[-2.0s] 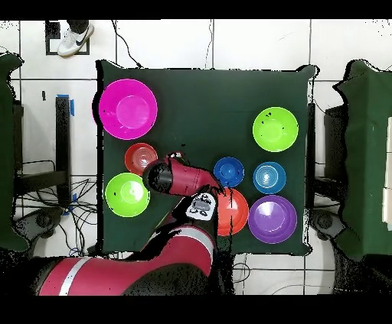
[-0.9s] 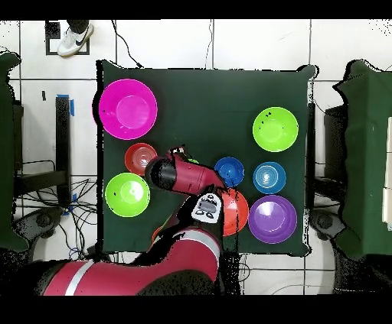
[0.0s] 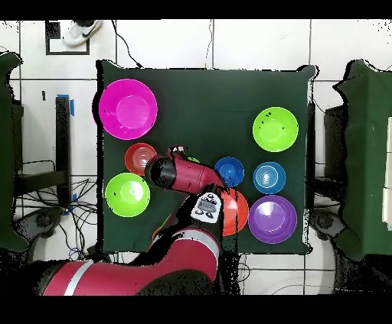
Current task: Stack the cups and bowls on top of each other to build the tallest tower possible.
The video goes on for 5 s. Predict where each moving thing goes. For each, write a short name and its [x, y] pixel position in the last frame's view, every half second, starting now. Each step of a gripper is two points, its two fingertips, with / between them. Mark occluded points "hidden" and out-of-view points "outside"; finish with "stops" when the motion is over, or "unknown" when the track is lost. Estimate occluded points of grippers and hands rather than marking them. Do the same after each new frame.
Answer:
small green cup: [189, 172] hidden hidden hidden hidden [217, 143] [222, 133] [227, 125] [227, 120] [225, 112] [222, 105]
gripper: [187, 156]/[187, 157] [195, 149]/[195, 150] [205, 144]/[205, 144] [210, 137]/[210, 137] [214, 132]/[214, 132] [219, 124]/[219, 124] [224, 117]/[224, 117] [228, 110]/[228, 110] [226, 104]/[226, 104] [222, 96]/[222, 96] [219, 91]/[219, 91]

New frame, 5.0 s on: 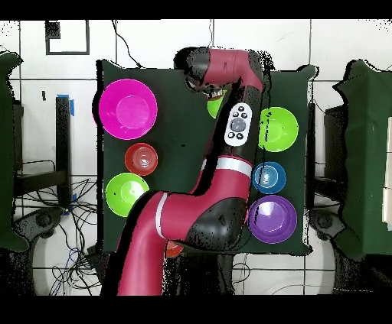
small green cup: [222, 105] [217, 101] [212, 100] [208, 99] [204, 100] [201, 101] hidden hidden hidden hidden hidden
gripper: [219, 92]/[219, 92] [215, 88]/[215, 88] [209, 86]/[209, 86] [203, 85]/[203, 86] [196, 87]/[197, 98] [194, 90]/[195, 100] [195, 96]/[196, 107] [205, 107]/[205, 118] [224, 109]/[223, 121] [230, 109]/[229, 123] [229, 112]/[229, 126]

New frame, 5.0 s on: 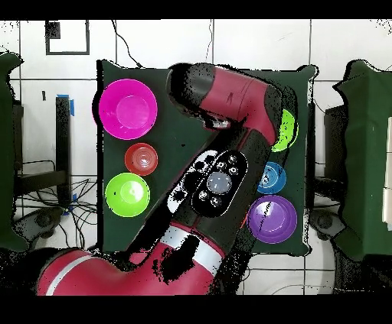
gripper: [229, 112]/[229, 126] [228, 112]/[228, 126] [232, 108]/[232, 122] [233, 110]/[233, 123] [232, 110]/[233, 122] [232, 107]/[233, 119] [235, 107]/[236, 119] [233, 104]/[234, 116] [227, 92]/[228, 105] [224, 85]/[225, 98] [224, 80]/[224, 93]

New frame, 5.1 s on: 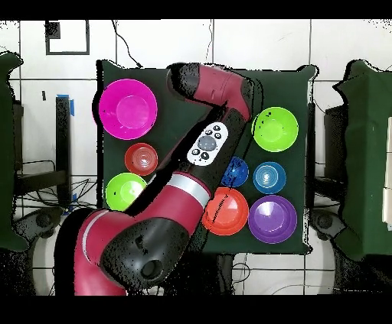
gripper: [224, 79]/[224, 91] [224, 72]/[224, 85] [218, 70]/[218, 83] [215, 69]/[215, 82] [212, 62]/[211, 76] [210, 63]/[209, 78] [206, 77]/[205, 91] [198, 83]/[197, 96] [199, 94]/[199, 107] [222, 110]/[223, 124] [229, 119]/[234, 132]

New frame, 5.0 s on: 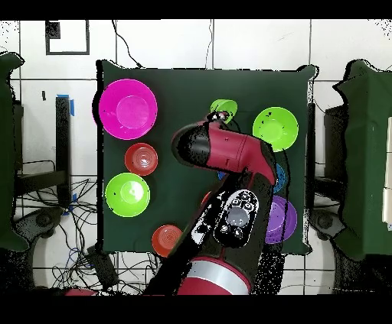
gripper: [229, 119]/[233, 132] [224, 119]/[229, 130] [220, 115]/[226, 126] [222, 117]/[229, 127] [229, 118]/[236, 128] [237, 114]/[244, 125] [235, 106]/[243, 116] [236, 95]/[244, 105] [236, 85]/[244, 96] [232, 89]/[239, 99] [225, 95]/[232, 104]

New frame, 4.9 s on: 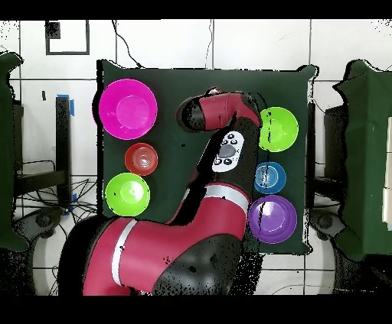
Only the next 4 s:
gripper: [227, 94]/[234, 103] [221, 96]/[228, 106] [222, 94]/[229, 103] [226, 100]/[226, 100] [221, 98]/[221, 98] [222, 95]/[222, 95] [221, 95]/[221, 95] [220, 97]/[220, 97] [221, 97]/[222, 99]

